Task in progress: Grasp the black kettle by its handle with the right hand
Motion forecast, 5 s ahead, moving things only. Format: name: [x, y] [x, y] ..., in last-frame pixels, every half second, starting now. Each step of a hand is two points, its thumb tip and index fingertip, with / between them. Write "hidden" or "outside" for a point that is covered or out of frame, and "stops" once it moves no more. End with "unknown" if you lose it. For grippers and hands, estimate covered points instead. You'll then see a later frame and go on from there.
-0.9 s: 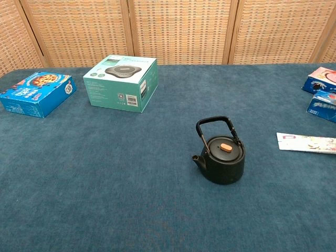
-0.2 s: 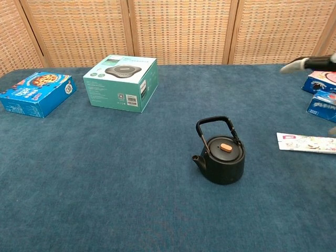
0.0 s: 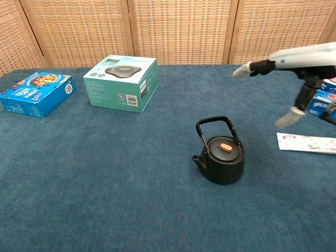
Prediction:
black kettle: [222, 156] [222, 156] [222, 156] [226, 161] [230, 166] [230, 166] [230, 166] [230, 166] [232, 170] [232, 174] [236, 166]
five-fingered robot hand: [276, 125]/[234, 76] [228, 135]/[203, 109] [220, 143]/[202, 123] [236, 144]/[213, 123] [274, 160]/[236, 135] [278, 190]/[235, 157] [276, 207]/[234, 174] [282, 221]/[245, 192] [274, 215]/[272, 183] [250, 199]/[267, 161] [226, 169]/[261, 137]

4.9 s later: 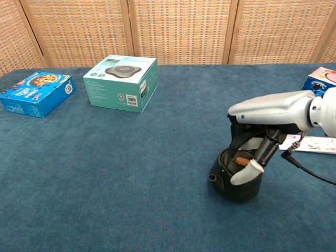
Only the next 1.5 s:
black kettle: [237, 170] [232, 152] [228, 145] [228, 141]
five-fingered robot hand: [233, 182]/[263, 142] [200, 120]/[253, 116] [196, 116]/[245, 108] [209, 122]/[244, 107]

